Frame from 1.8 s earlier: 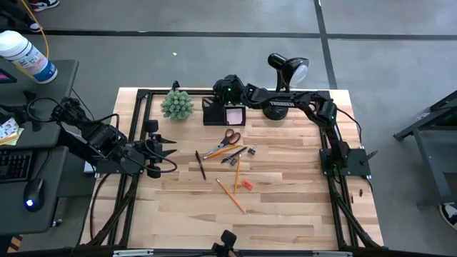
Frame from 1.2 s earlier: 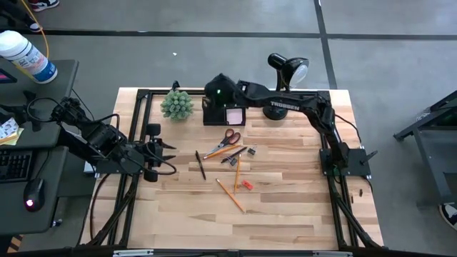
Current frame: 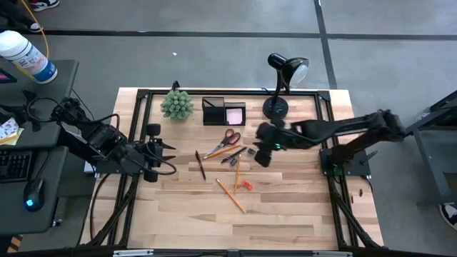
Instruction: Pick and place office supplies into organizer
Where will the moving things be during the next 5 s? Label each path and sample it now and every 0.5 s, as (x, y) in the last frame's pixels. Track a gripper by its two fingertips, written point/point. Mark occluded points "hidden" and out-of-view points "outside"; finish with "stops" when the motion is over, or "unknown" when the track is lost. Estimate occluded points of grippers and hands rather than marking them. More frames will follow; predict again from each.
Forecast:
robot's left gripper: (176, 150)/(176, 156) (188, 151)/(188, 156) (194, 153)/(197, 158) (198, 148)/(202, 151) (199, 155)/(203, 157) (196, 160)/(200, 160) (195, 156)/(200, 157) (201, 155)/(205, 156) (197, 155)/(202, 155) (195, 153)/(200, 153) (192, 154)/(197, 153)
robot's right gripper: (253, 144)/(256, 139) (275, 149)/(277, 145) (289, 159)/(290, 153) (293, 156)/(294, 151) (295, 154)/(296, 148) (297, 146)/(299, 141) (296, 145)/(297, 140) stops

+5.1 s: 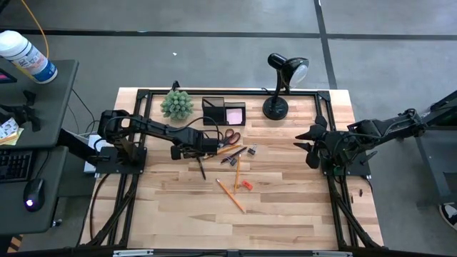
black pen: (201, 165) (201, 165) (202, 165) (204, 163) (206, 157) (208, 150) hidden hidden hidden hidden hidden
robot's left gripper: (194, 153)/(198, 153) (196, 157)/(201, 157) (201, 155)/(203, 155) (203, 153)/(205, 153) (206, 148)/(208, 148) (211, 134)/(213, 134) (217, 105)/(218, 105) (223, 78)/(225, 79) (227, 76)/(228, 77) stops

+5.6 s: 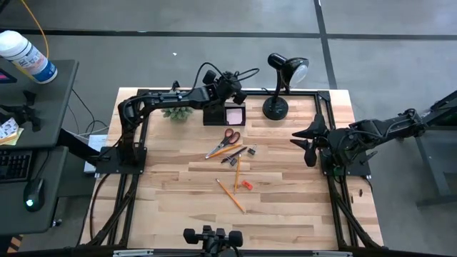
robot's left gripper: (229, 78)/(230, 79) (227, 83)/(229, 84) (226, 82)/(227, 84) (225, 83)/(226, 84) (221, 82)/(221, 82) (220, 83)/(221, 84) (217, 84)/(221, 87) (220, 82)/(226, 85) (237, 94)/(240, 97) (246, 137)/(247, 140) (237, 178)/(237, 180)
robot's right gripper: (290, 141)/(291, 135) (290, 140)/(291, 135) (290, 140)/(291, 135) (290, 140)/(291, 135) (290, 139)/(291, 134) (288, 137)/(290, 132) (288, 137)/(289, 132) (288, 137)/(289, 132) (288, 139)/(289, 134) (287, 145)/(288, 140) (278, 159)/(279, 154)

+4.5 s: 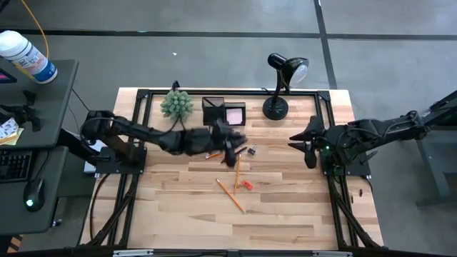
robot's left gripper: (246, 137)/(247, 140) (237, 178)/(237, 180) (224, 190)/(224, 191) (219, 183)/(219, 183) (209, 180)/(209, 180) (207, 184)/(207, 184) (206, 187)/(206, 188) stops
robot's right gripper: (287, 145)/(288, 140) (278, 159)/(279, 154) (259, 172)/(260, 167) (253, 169)/(254, 164) (249, 161)/(249, 156) (245, 152)/(243, 148) (242, 150)/(240, 146) (243, 152)/(240, 148) (243, 152)/(243, 151) (247, 155)/(246, 153) (240, 150)/(239, 149)

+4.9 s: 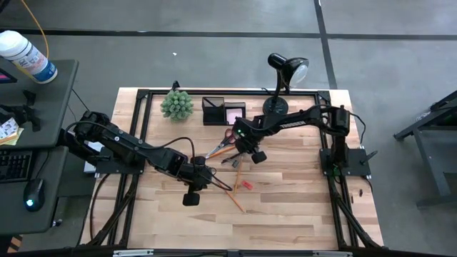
dark pen: (234, 156) (225, 148) (226, 141) (216, 130) (207, 119) (197, 107) (189, 97) (185, 97) (183, 99) (181, 106) (180, 106)
robot's left gripper: (206, 189)/(206, 189) (208, 184)/(208, 184) (207, 158)/(207, 158) (198, 133)/(198, 133) (186, 116)/(186, 116) (174, 104)/(180, 115) (164, 92)/(172, 105) (166, 89)/(176, 103) (172, 92)/(181, 108) stops
robot's right gripper: (243, 152)/(242, 150) (236, 144)/(236, 143) (237, 138)/(237, 137) (228, 131)/(228, 130) (222, 119)/(221, 118) (211, 110)/(211, 109) (202, 97)/(202, 95) (195, 98)/(195, 95) (193, 103)/(193, 101) (192, 111)/(191, 109) (191, 110)/(191, 108)

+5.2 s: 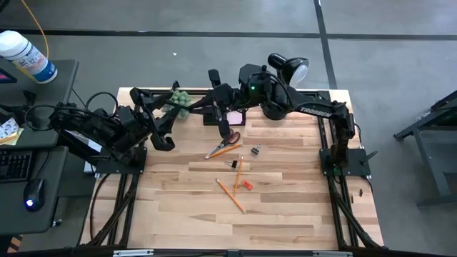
dark pen: (180, 106) (179, 104) (179, 104) (179, 104) (179, 104) (178, 104) (177, 104) (181, 105) (186, 99) (192, 91) (197, 91)
robot's left gripper: (173, 93)/(179, 105) (175, 96)/(180, 104) (180, 100)/(184, 107) (182, 102)/(183, 104) (182, 102)/(183, 104) (182, 102)/(183, 104) (180, 101)/(181, 103) (182, 104)/(183, 106) (195, 99)/(196, 101) (202, 81)/(203, 83) (213, 75)/(214, 77)
robot's right gripper: (191, 110)/(191, 108) (191, 109)/(190, 106) (191, 109)/(190, 106) (191, 110)/(190, 107) (191, 111)/(191, 107) (191, 112)/(191, 105) (205, 112)/(204, 103) (235, 117)/(235, 110) (250, 106)/(251, 101) (257, 114)/(258, 110) (253, 122)/(254, 118)

